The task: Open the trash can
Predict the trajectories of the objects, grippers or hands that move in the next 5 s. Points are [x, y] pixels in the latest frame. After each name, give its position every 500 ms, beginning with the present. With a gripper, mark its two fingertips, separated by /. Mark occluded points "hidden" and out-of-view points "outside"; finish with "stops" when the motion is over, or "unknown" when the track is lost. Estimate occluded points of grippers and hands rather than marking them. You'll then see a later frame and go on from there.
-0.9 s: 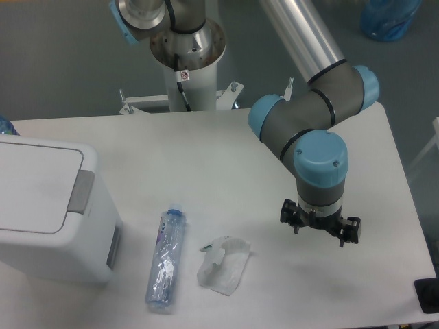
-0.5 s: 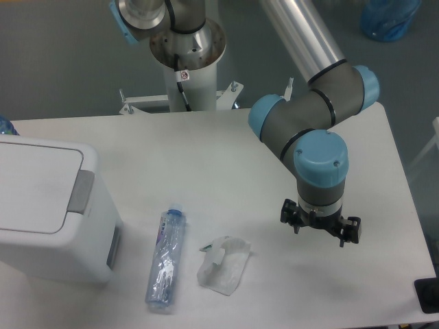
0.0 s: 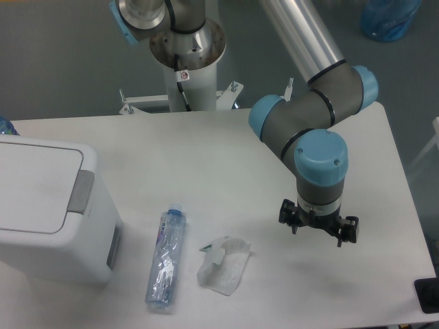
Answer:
white trash can lid: [36, 187] [36, 187] [36, 187] [36, 187] [36, 187] [27, 180] [19, 175] hidden hidden hidden hidden
black two-finger gripper: [294, 234]/[339, 247] [271, 239]/[320, 242] [218, 228]/[271, 231] [157, 214]/[213, 219] [96, 199]/[155, 208] [82, 197]/[142, 207] [83, 199]/[142, 208] [110, 202]/[169, 209] [193, 216]/[249, 219] [249, 223]/[298, 232] [258, 216]/[300, 233]

